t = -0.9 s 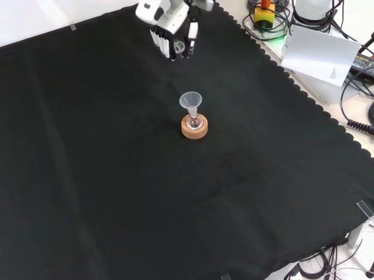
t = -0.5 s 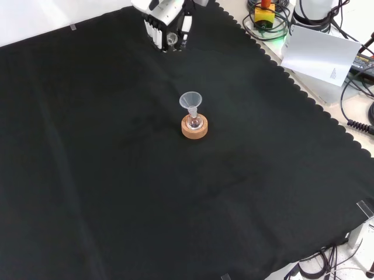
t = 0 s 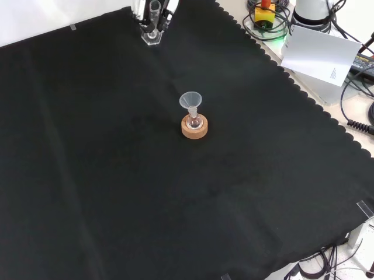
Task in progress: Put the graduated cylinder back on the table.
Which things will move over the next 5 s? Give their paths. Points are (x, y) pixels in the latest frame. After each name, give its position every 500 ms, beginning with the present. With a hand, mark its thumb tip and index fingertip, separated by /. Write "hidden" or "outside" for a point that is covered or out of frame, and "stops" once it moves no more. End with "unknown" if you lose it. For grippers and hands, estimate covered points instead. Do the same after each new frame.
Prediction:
clear glass graduated cylinder: (153, 23) (155, 61) (153, 68) (151, 76) (149, 81) (148, 84) (149, 86) (150, 89) (147, 90) (144, 93) (141, 92)
white and black robot hand: (161, 30)/(150, 30) (162, 68)/(148, 67) (159, 76)/(146, 74) (157, 83)/(144, 81) (155, 88)/(142, 86) (154, 92)/(141, 89) (155, 94)/(142, 91) (155, 95)/(142, 93) (153, 94)/(135, 93) (153, 92)/(130, 91) (154, 87)/(120, 82)

